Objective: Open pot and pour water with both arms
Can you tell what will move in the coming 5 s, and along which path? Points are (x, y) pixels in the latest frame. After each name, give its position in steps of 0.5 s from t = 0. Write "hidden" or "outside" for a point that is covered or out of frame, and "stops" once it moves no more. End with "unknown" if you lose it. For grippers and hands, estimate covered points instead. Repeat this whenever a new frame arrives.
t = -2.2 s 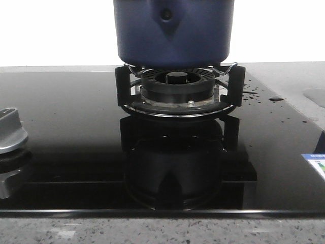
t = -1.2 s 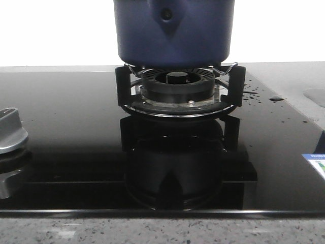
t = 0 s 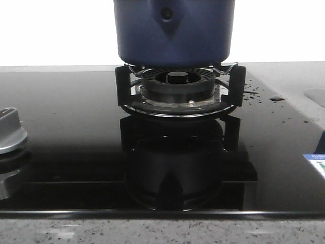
dark blue pot: (174, 32) (173, 32) (173, 32) (173, 32) (178, 32) (181, 32) stops

